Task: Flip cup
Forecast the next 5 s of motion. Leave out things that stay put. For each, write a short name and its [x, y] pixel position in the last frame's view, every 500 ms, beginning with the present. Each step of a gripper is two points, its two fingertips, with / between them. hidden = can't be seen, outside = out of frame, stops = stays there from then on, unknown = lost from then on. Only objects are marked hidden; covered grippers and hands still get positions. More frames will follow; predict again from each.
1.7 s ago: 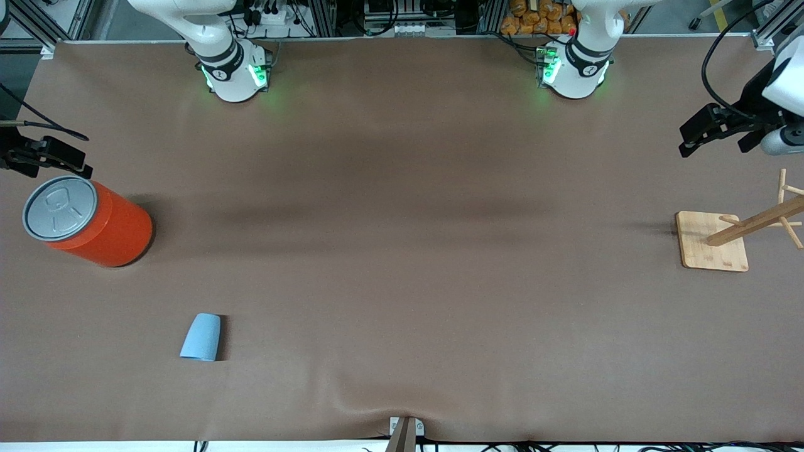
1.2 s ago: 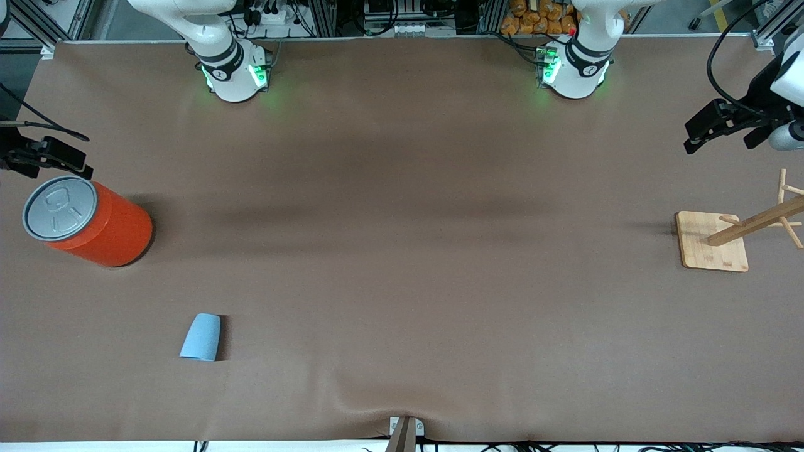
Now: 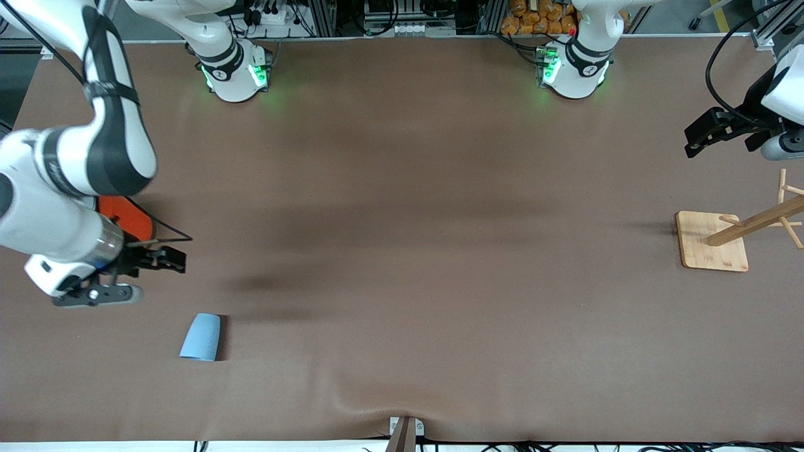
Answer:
light blue cup: [201, 338] [201, 338] [201, 338] [201, 338] [201, 338] [201, 338] [200, 342] [203, 344] [236, 326] [317, 281] [383, 249]
robot's left gripper: [690, 153]/[744, 147] [687, 155]/[741, 149] [686, 156]/[740, 150] [686, 156]/[740, 150] [686, 156]/[740, 150] [686, 157]/[740, 151] [686, 157]/[740, 152] [686, 158]/[740, 152] [681, 162]/[734, 156] [651, 188]/[698, 185] [611, 207]/[655, 207]
robot's right gripper: [139, 273]/[182, 269] [166, 301]/[204, 300] [178, 321]/[214, 320] [179, 327]/[214, 327] [188, 333]/[223, 333] [187, 336]/[221, 336] [189, 341]/[217, 341] [183, 345]/[213, 340] [214, 330]/[244, 316] [305, 289]/[324, 263] [380, 249]/[387, 222]

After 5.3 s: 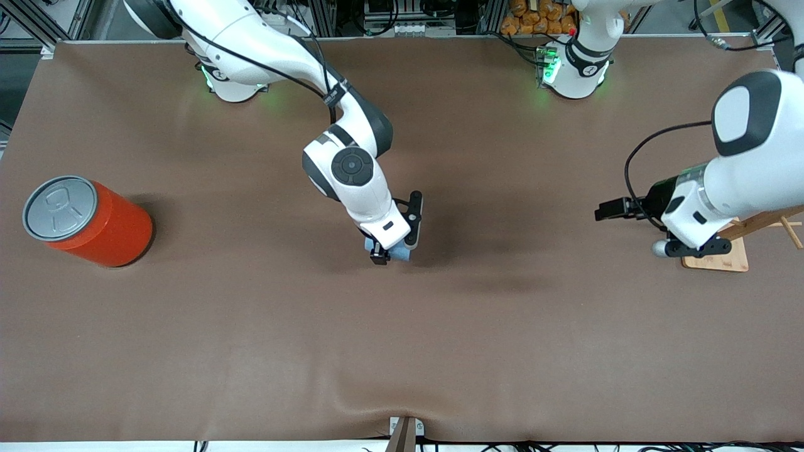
light blue cup: [388, 249] [390, 252] [391, 251] [391, 251] [392, 250] [392, 250] [392, 250] [392, 250] [392, 250] [400, 260] [437, 289]
robot's left gripper: [597, 216]/[634, 215] [569, 227]/[596, 226] [542, 232]/[563, 236] [493, 243]/[505, 247] [468, 248]/[475, 251] [430, 254]/[437, 256] [416, 252]/[423, 253] [405, 253]/[413, 253] [398, 249]/[402, 249] [402, 257]/[403, 257] [444, 289]/[445, 289]
robot's right gripper: [386, 257]/[390, 230] [389, 263]/[391, 238] [389, 262]/[390, 237] [391, 263]/[393, 233] [384, 249]/[391, 217] [331, 264]/[350, 231] [211, 279]/[247, 253] [105, 250]/[151, 233] [79, 209]/[126, 199] [43, 179]/[91, 175] [33, 160]/[82, 159]

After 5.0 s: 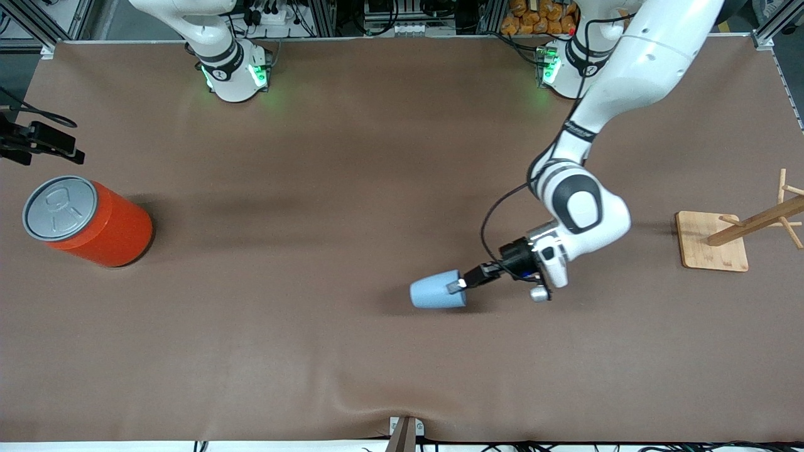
light blue cup: [438, 290] [493, 302] [536, 296] [594, 289] [622, 283] [632, 278] [627, 273] stops
robot's left gripper: [447, 290]/[448, 290] [503, 301]/[504, 301] [543, 296]/[544, 297] [590, 287]/[591, 287] [625, 279]/[627, 279] [622, 276]/[625, 276] [615, 275]/[625, 277] [619, 270]/[654, 277] [666, 265]/[709, 272] [709, 210]/[758, 210] [714, 194]/[764, 191]
robot's right gripper: [33, 160]/[82, 159] [23, 159]/[74, 158] [23, 148]/[74, 148] [11, 148]/[63, 150] [5, 150]/[58, 152] [9, 151]/[61, 152] [14, 153]/[66, 155] [21, 157]/[72, 158] stops

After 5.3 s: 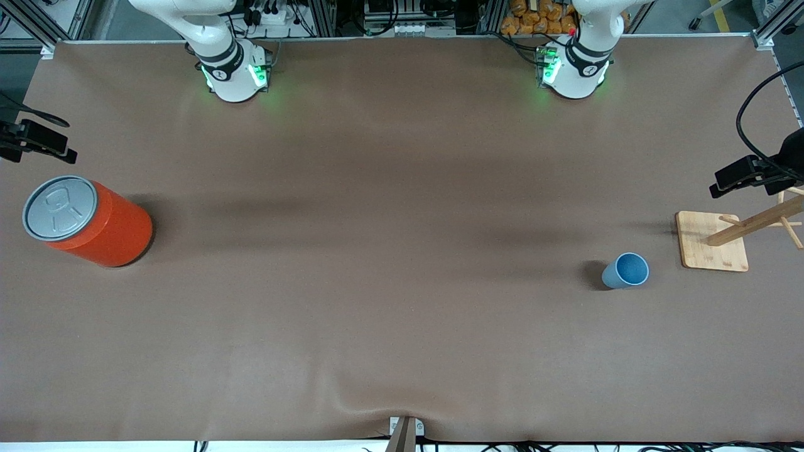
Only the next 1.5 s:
robot's left gripper: [714, 194]/[764, 191] [702, 185]/[754, 182] [688, 159]/[741, 155] [671, 142]/[724, 137]

